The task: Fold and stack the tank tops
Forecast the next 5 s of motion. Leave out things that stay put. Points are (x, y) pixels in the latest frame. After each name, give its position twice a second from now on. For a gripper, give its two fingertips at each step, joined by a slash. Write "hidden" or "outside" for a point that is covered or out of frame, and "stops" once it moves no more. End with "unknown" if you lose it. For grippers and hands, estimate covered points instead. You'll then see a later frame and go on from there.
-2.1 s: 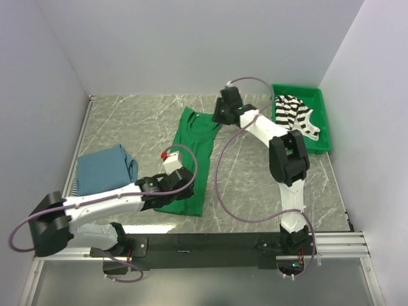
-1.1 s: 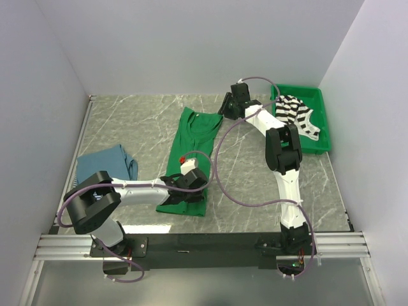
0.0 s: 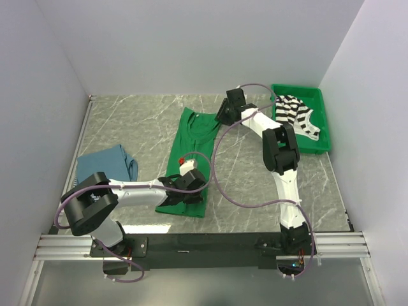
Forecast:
robot's left gripper: (201, 198)/(201, 198) (200, 200)/(200, 200) (203, 205)/(203, 205) (204, 206)/(204, 206) (204, 206)/(204, 206) (204, 206)/(204, 206) (204, 206)/(204, 206) (204, 207)/(204, 207) (205, 197)/(206, 197) (196, 187)/(198, 186) (193, 190)/(195, 190)
robot's right gripper: (215, 119)/(221, 122) (221, 124)/(221, 124) (218, 122)/(222, 122) (221, 123)/(224, 124) (221, 121)/(225, 121) (223, 120)/(223, 120) (218, 118)/(218, 118) (215, 122)/(217, 122) (211, 111)/(220, 112) (210, 108)/(219, 109) (211, 121)/(220, 123)

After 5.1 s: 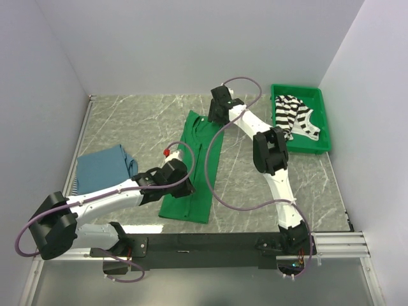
green tank top: (195, 168) (195, 168) (195, 168) (195, 168) (196, 175) (196, 182) (196, 176) (197, 165) (198, 160) stops
robot's left gripper: (193, 191)/(195, 190) (174, 192)/(181, 190) (158, 208)/(167, 203) (160, 212)/(169, 206) (166, 211)/(167, 210) (174, 230)/(174, 230) (175, 207)/(175, 207) (178, 179)/(178, 179) (182, 161)/(182, 161) (173, 157)/(184, 150) (183, 165)/(183, 165)
robot's right gripper: (211, 121)/(220, 123) (215, 129)/(225, 131) (207, 205)/(217, 205) (200, 216)/(209, 217) (203, 221)/(205, 222) (212, 236)/(212, 236) (214, 215)/(214, 215) (213, 180)/(213, 180) (218, 163)/(218, 163) (211, 150)/(219, 152) (204, 151)/(209, 151)

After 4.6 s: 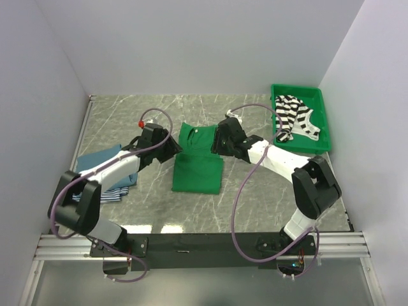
green tank top: (198, 160) (198, 160) (198, 161) (198, 173) (198, 173) (198, 173) (198, 173) (198, 173) (199, 180) (199, 180) (200, 170)
robot's left gripper: (174, 156)/(182, 150) (183, 166)/(183, 166) (184, 181)/(185, 180) (180, 196)/(183, 195) (173, 202)/(181, 197) (172, 212)/(181, 206) (174, 211)/(180, 206) (176, 209)/(181, 205) (177, 209)/(177, 209) (178, 208)/(178, 208) (178, 178)/(178, 178)
robot's right gripper: (212, 149)/(220, 150) (202, 151)/(206, 152) (198, 156)/(202, 157) (199, 163)/(208, 162) (220, 171)/(229, 172) (216, 201)/(224, 203) (217, 208)/(224, 211) (215, 203)/(220, 206) (217, 209)/(217, 209) (215, 210)/(215, 210) (221, 181)/(221, 181)

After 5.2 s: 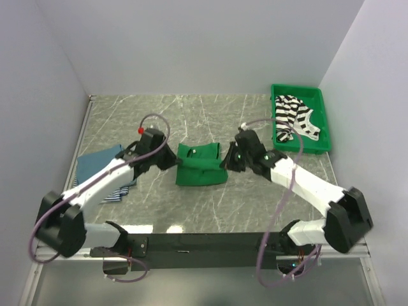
green tank top: (201, 166) (200, 154) (200, 154) (200, 153) (200, 153) (201, 152) (187, 160) (155, 168) (129, 165) (116, 164) (110, 166)
robot's left gripper: (180, 161)/(180, 161) (176, 140)/(183, 134) (166, 142)/(176, 134) (169, 160)/(182, 152) (175, 158)/(187, 151) (182, 156)/(186, 154) (170, 161)/(170, 161) (140, 162)/(140, 162) (115, 153)/(115, 153) (95, 160)/(95, 160) (87, 166)/(87, 166)
robot's right gripper: (221, 165)/(221, 165) (212, 137)/(223, 140) (213, 137)/(223, 139) (218, 160)/(222, 161) (219, 158)/(220, 158) (219, 156)/(219, 156) (216, 152)/(226, 153) (207, 155)/(218, 155) (203, 158)/(214, 158) (202, 160)/(212, 160) (199, 163)/(209, 163)

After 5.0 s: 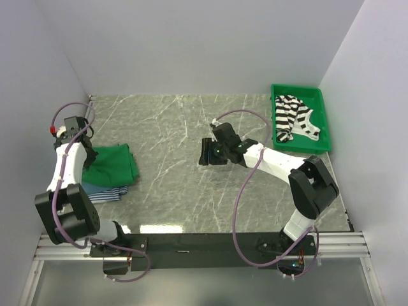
black-and-white striped tank top: (295, 118) (295, 118) (295, 118) (295, 118) (295, 118) (294, 117) (271, 107) (239, 136) (231, 152) (229, 157) (229, 159)
robot's left gripper: (87, 165)/(87, 165) (75, 165)/(90, 148) (133, 139)/(152, 129) (181, 146)/(201, 144) (186, 151)/(205, 150) (187, 152)/(205, 151) (166, 137)/(183, 132) (159, 141)/(174, 134) (185, 175)/(198, 170) (194, 176)/(208, 174) (196, 180)/(210, 179)
robot's right gripper: (199, 163)/(209, 163) (200, 163)/(211, 163) (220, 145)/(232, 146) (290, 106)/(299, 114) (283, 123)/(292, 129) (289, 125)/(289, 125) (283, 46)/(283, 46) (226, 123)/(226, 123) (211, 169)/(219, 170) (228, 171)/(239, 173) (239, 175)/(242, 176)

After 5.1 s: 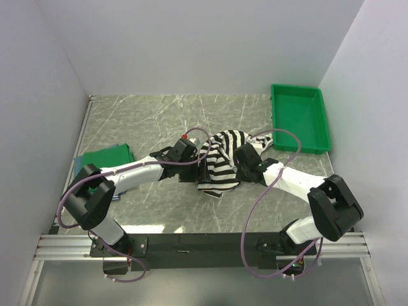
black-and-white striped tank top: (229, 159) (220, 150) (211, 139) (217, 137) (223, 132) (223, 131) (215, 128) (209, 137) (203, 146) stops
robot's left gripper: (195, 181)/(210, 180) (173, 158)/(185, 150) (164, 149)/(173, 139) (195, 170)/(208, 163) (189, 161)/(201, 152) (187, 144)/(187, 144) (170, 122)/(170, 122) (160, 107)/(160, 107) (161, 131)/(169, 126) (166, 152)/(173, 146) (172, 152)/(177, 147)
robot's right gripper: (240, 176)/(240, 176) (216, 87)/(216, 87) (216, 83)/(216, 83) (253, 108)/(253, 108) (256, 90)/(256, 90) (259, 92)/(259, 92) (263, 89)/(263, 89) (262, 91)/(262, 91) (251, 135)/(251, 135) stops

